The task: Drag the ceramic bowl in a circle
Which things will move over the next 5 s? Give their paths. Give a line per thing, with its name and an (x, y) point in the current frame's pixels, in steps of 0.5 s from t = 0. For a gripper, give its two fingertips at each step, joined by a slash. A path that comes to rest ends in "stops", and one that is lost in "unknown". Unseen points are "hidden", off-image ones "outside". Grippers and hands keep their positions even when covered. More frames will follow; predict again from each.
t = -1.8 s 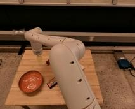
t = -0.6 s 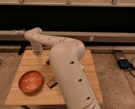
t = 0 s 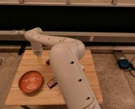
orange ceramic bowl: (31, 82) (31, 82) (31, 82) (31, 82) (31, 82) (32, 81) (33, 80) (36, 79) (34, 75) (31, 72) (29, 78)
robot's right gripper: (40, 66)/(38, 57) (40, 67)/(38, 58) (31, 75)/(30, 64) (27, 78)/(27, 67) (28, 78)/(27, 67) (29, 78)/(29, 68) (32, 75)/(32, 72) (36, 71)/(36, 70) (36, 65)/(36, 64) (29, 63)/(29, 62) (18, 70)/(18, 69)

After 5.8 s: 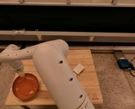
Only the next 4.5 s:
orange ceramic bowl: (26, 87) (38, 79) (40, 74) (35, 70) (27, 73) (23, 79) (31, 81) (38, 77) (36, 77) (35, 77)
robot's right gripper: (22, 77)/(22, 77) (37, 70)/(37, 69) (42, 63)/(42, 63) (33, 60)/(33, 60) (23, 64)/(23, 63) (18, 71)/(18, 70) (28, 72)/(27, 71) (37, 67)/(37, 66) (35, 69)/(35, 62) (32, 75)/(30, 64)

